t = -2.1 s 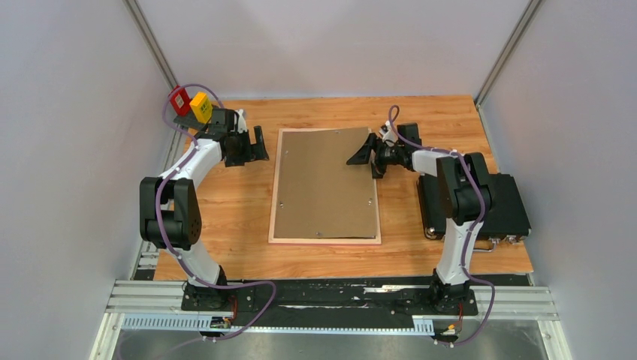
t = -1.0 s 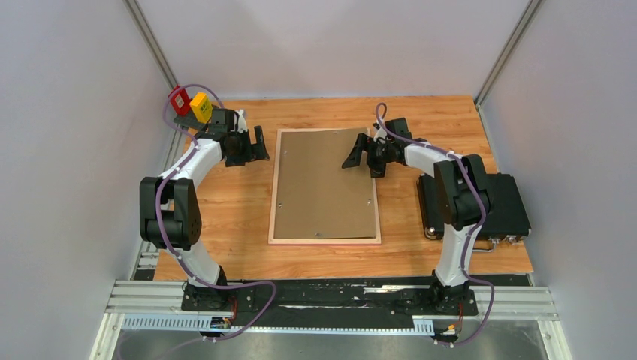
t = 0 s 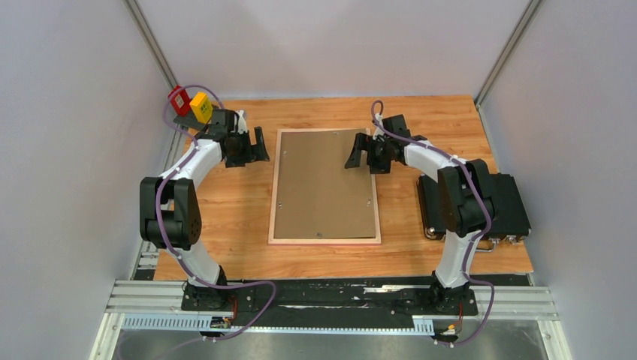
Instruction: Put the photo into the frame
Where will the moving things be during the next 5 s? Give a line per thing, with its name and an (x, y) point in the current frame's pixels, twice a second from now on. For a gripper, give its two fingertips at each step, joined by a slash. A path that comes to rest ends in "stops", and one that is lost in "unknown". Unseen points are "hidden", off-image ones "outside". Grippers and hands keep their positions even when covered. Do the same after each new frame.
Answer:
robot's left gripper: (245, 164)/(268, 159) (244, 163)/(268, 158) (244, 162)/(267, 157) (243, 162)/(267, 158) (240, 160)/(265, 157) (252, 165)/(275, 166) (265, 170)/(279, 172) (269, 173)/(280, 174) (275, 176)/(280, 176) stops
robot's right gripper: (345, 166)/(366, 172) (345, 166)/(366, 170) (346, 166)/(368, 168) (348, 163)/(370, 164) (356, 160)/(378, 157) (360, 170)/(381, 163) (363, 168)/(384, 160) (365, 167)/(386, 160) (365, 167)/(387, 160) (361, 152)/(382, 148) (362, 157)/(380, 154)

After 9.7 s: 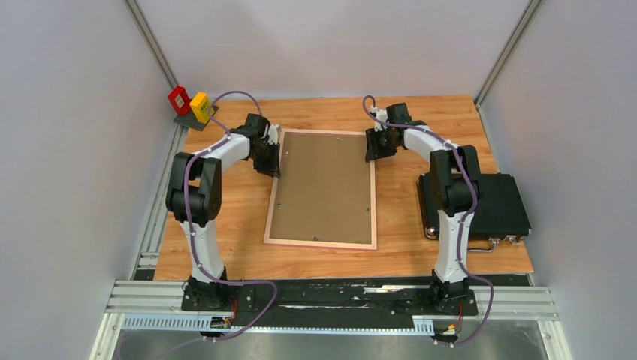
robot's right gripper: (367, 160)/(374, 158) (370, 156)/(385, 154) (372, 180)/(387, 177) (368, 190)/(377, 188) (371, 186)/(374, 186) (370, 167)/(377, 166) (372, 171)/(389, 166) (371, 198)/(387, 193) (370, 198)/(382, 193) stops

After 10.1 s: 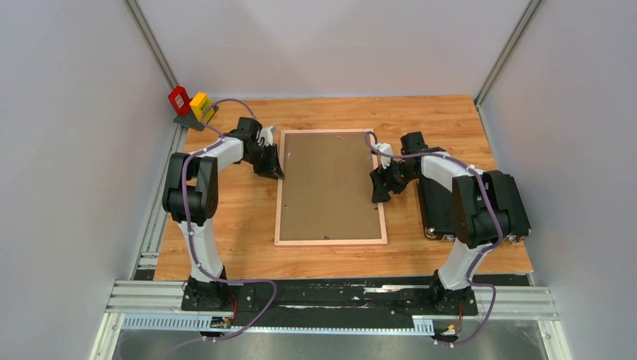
light wooden picture frame: (329, 186) (329, 186) (329, 186) (330, 186) (336, 187) (350, 189) stops
brown backing board: (329, 186) (329, 186) (329, 186) (330, 186) (336, 187) (350, 189) stops
robot's left gripper: (280, 178)/(283, 177) (279, 178)/(283, 177) (280, 177)/(283, 177) (281, 178)/(284, 177) (281, 179)/(290, 177) (279, 179)/(296, 176) (264, 159)/(285, 161) (243, 138)/(268, 142) (264, 143)/(287, 149) (278, 147)/(300, 154) (276, 147)/(299, 154)
robot's right gripper: (373, 201)/(384, 191) (373, 178)/(386, 171) (372, 172)/(385, 167) (372, 174)/(378, 172) (375, 172)/(379, 171) (395, 174)/(402, 174) (398, 146)/(424, 147) (415, 126)/(445, 127) (400, 141)/(426, 139) (380, 160)/(404, 158) (386, 168)/(406, 167)

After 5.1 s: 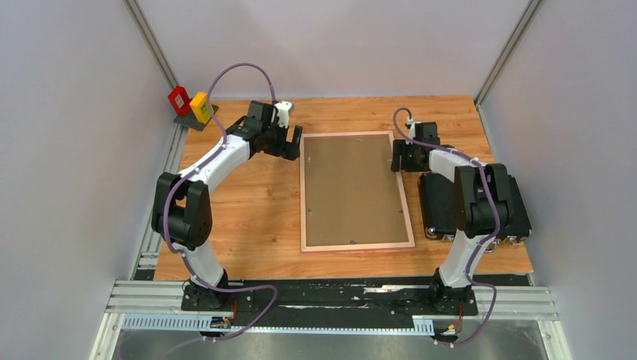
robot's left gripper: (277, 148)/(300, 155) (278, 153)/(301, 160) (289, 150)/(310, 155) (297, 155)/(315, 159) (301, 156)/(315, 158) (304, 156)/(313, 157) (305, 156)/(312, 157) (305, 156)/(310, 157) (305, 157)/(310, 158) (304, 159)/(312, 161) (293, 160)/(314, 166)

